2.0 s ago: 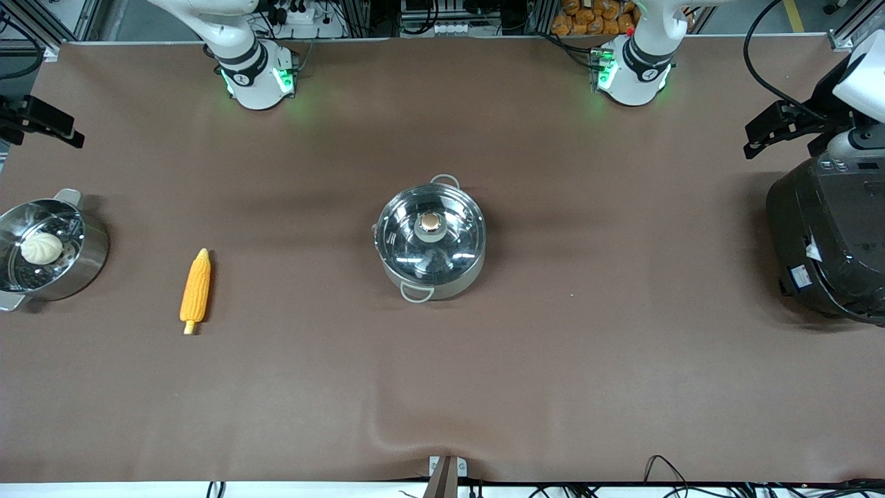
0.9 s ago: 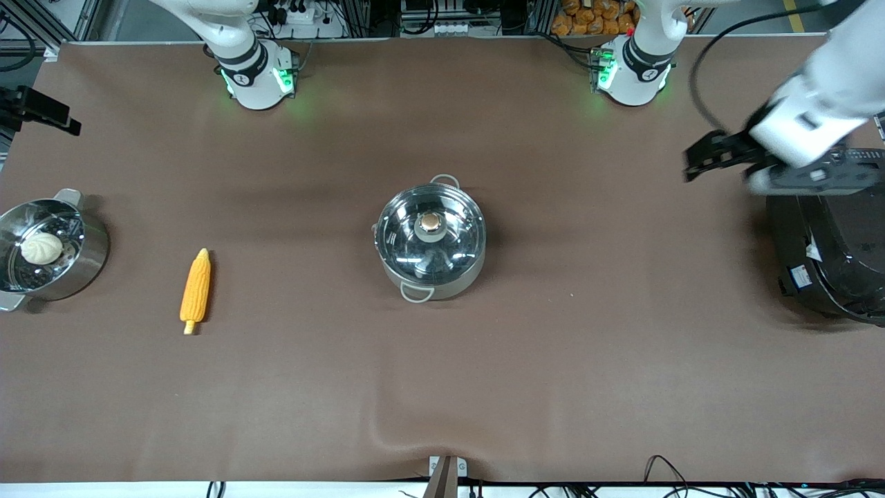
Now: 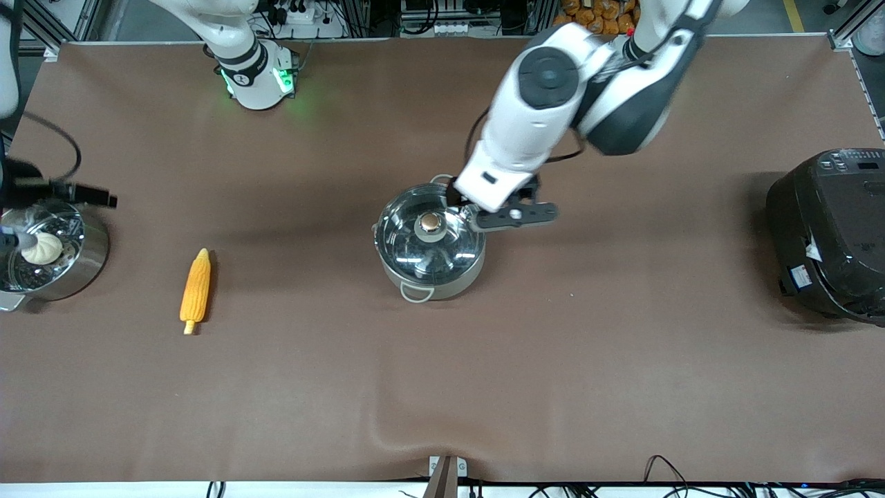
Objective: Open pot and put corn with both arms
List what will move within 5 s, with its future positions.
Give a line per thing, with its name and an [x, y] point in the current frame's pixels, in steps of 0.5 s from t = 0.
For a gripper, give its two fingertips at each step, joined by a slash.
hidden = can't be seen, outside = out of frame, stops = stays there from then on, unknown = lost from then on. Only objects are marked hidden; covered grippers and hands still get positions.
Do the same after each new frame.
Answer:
glass pot lid: [430, 232] [430, 232] [430, 232] [430, 232] [430, 233] [432, 234] [470, 244] [543, 261] [617, 278] [627, 278] [631, 277]
yellow corn cob: [196, 290] [196, 290] [196, 290] [196, 290] [196, 290] [196, 290] [195, 291] [193, 293] [191, 295] [256, 274] [328, 250]
robot's left gripper: [460, 210]/[507, 205] [416, 218]/[459, 212] [412, 223]/[451, 217] [415, 227]/[445, 222] [417, 226]/[439, 223] [417, 226]/[439, 223] [441, 222]/[465, 217] [524, 245]/[549, 239] [610, 273]/[634, 269] [633, 282]/[655, 279] [627, 273]/[647, 270]
robot's right gripper: [66, 197]/[113, 201] [90, 236]/[133, 240] [95, 255]/[136, 260] [125, 275]/[165, 277] [155, 283]/[191, 286] [166, 288]/[201, 291] [178, 288]/[211, 290] [189, 290]/[205, 290] [186, 294]/[200, 294] [204, 289]/[220, 288] [293, 265]/[310, 265]

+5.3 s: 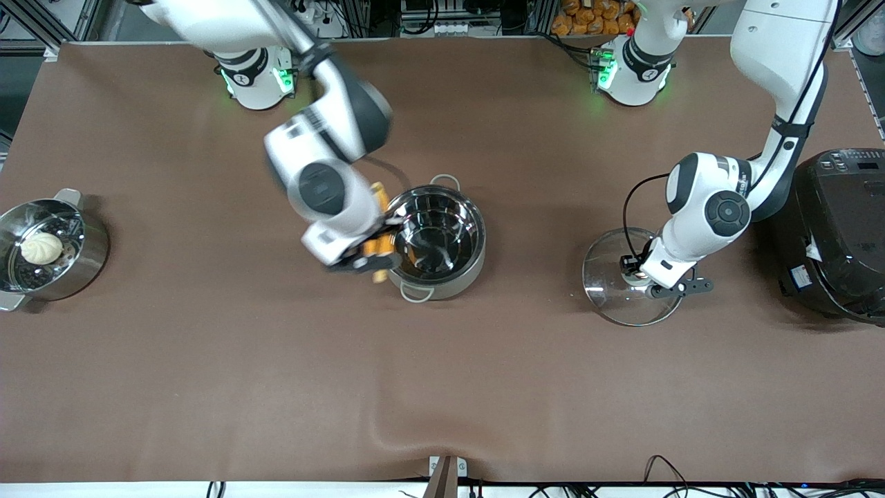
yellow corn cob: [379, 234] [418, 231] [422, 233] [426, 234] stops
robot's left gripper: [628, 272]/[647, 270] [624, 273]/[651, 270] [625, 277]/[661, 272] [678, 285]/[720, 278] [734, 258]/[786, 247] [797, 215]/[856, 201] [820, 183]/[879, 168] [818, 161]/[877, 147] [785, 161]/[844, 150] [767, 177]/[823, 167] [749, 170]/[806, 162]
robot's right gripper: [371, 231]/[388, 230] [408, 220]/[425, 217] [409, 226]/[426, 224] [413, 232]/[429, 230] [417, 229]/[433, 227] [409, 230]/[441, 225] [402, 233]/[441, 227] [325, 266]/[367, 262] [200, 290]/[244, 285] [141, 261]/[189, 253] [77, 206]/[131, 200]

